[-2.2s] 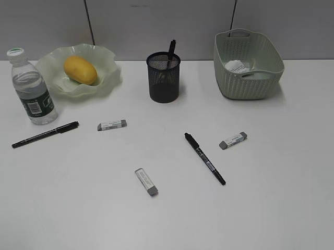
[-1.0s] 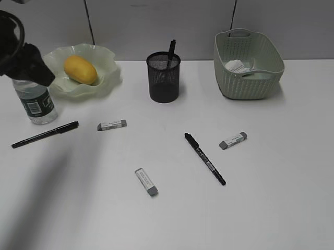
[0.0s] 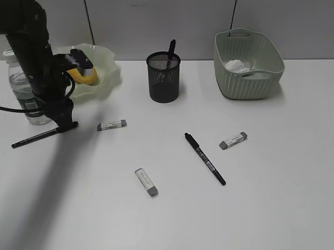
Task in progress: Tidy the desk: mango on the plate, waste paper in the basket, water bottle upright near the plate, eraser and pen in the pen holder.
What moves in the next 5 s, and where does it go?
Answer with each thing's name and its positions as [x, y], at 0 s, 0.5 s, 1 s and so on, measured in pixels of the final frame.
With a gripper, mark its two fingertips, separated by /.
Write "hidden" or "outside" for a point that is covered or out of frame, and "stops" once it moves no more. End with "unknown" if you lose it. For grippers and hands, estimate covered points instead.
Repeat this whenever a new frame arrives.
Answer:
black marker pen: [45, 135] [45, 135] [45, 135] [45, 133] [67, 110] [116, 47] [148, 32] [154, 53] [165, 68] [169, 72] [169, 72]
robot's left gripper: [58, 112]/[65, 125] [63, 120]/[69, 134] [65, 121]/[70, 134] [68, 125]/[69, 129] [91, 98]/[93, 101] [130, 0]/[135, 1] outside [152, 24]/[157, 24] [148, 19]/[164, 19] [175, 19]/[190, 22] [99, 73]/[114, 81]

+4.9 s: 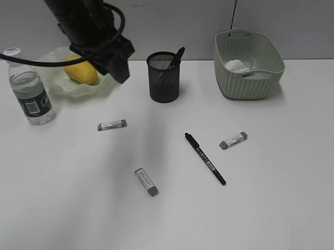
black marker pen with white print: [205, 159] [205, 159] [205, 159] [205, 159] [205, 159] [205, 159] [205, 159] [205, 159] [204, 160] [193, 134] [164, 58]
robot's left gripper: [111, 69]/[126, 76] [56, 95]/[74, 103] outside outside stops
robot's right gripper: outside outside outside outside [275, 94]/[303, 85] [212, 110]/[234, 100] [187, 133]/[206, 124] [180, 144]/[197, 137] [183, 146]/[195, 141] [183, 131]/[189, 129] [151, 29]/[158, 27]

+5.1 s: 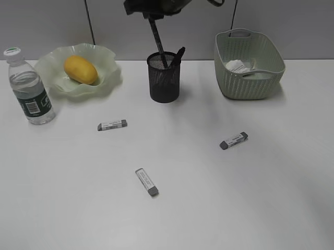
black marker pen with white print: [158, 40] [160, 49] [159, 61] [161, 70] stops
robot's left gripper: outside outside outside outside outside outside outside outside outside outside [23, 81]/[41, 86]
robot's right gripper: [147, 13]/[154, 11] [142, 9]/[148, 7] [146, 29]/[158, 24] [161, 38]/[179, 30] [205, 51]/[226, 40] [236, 68]/[261, 57] [327, 134]/outside outside outside stops

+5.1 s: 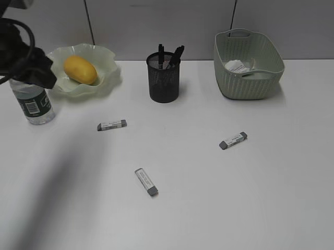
grey and white eraser: [112, 125] [112, 125] [112, 125] [112, 125] [112, 125] [112, 125] [117, 112] [123, 95] [155, 27] [162, 49] [162, 72]
robot's left gripper: [31, 78]/[48, 83] [77, 85]/[95, 92] [99, 106]/[112, 115] [104, 105]/[113, 117] [113, 110]/[120, 123] [113, 117]/[120, 128] [120, 122]/[122, 126] [128, 93]/[131, 97] [159, 9]/[165, 11] [164, 39]/[170, 41] [159, 34]/[175, 37]

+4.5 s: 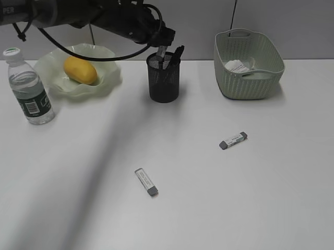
grey and white eraser: [162, 50] [162, 73] [162, 86] stops
robot's left gripper: [164, 40]/[170, 41] [159, 32]/[175, 35] [130, 46]/[147, 52] [101, 47]/[121, 52] [27, 66]/[51, 72] outside outside stops
robot's right gripper: outside outside outside outside outside outside outside outside [326, 139]/outside [253, 115]/[279, 118] [224, 136]/[246, 141]

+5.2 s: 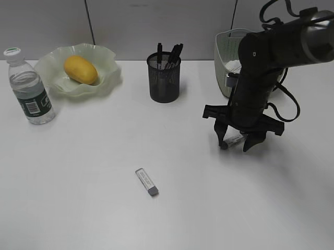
grey and white eraser: [233, 141] [233, 141] [235, 142] [228, 128] [205, 67] [184, 27] [173, 39] [164, 62] [164, 86] stops
robot's right gripper: [222, 142]/[244, 147] [224, 133]/[246, 139] [227, 138]/[243, 143] [229, 136]/[237, 138] [200, 64]/[207, 65] [181, 4]/[188, 6] [162, 35]/[169, 36] [159, 53]/[171, 55] [171, 59]/[187, 58] [210, 50]/[227, 43] [260, 87]/[281, 78]

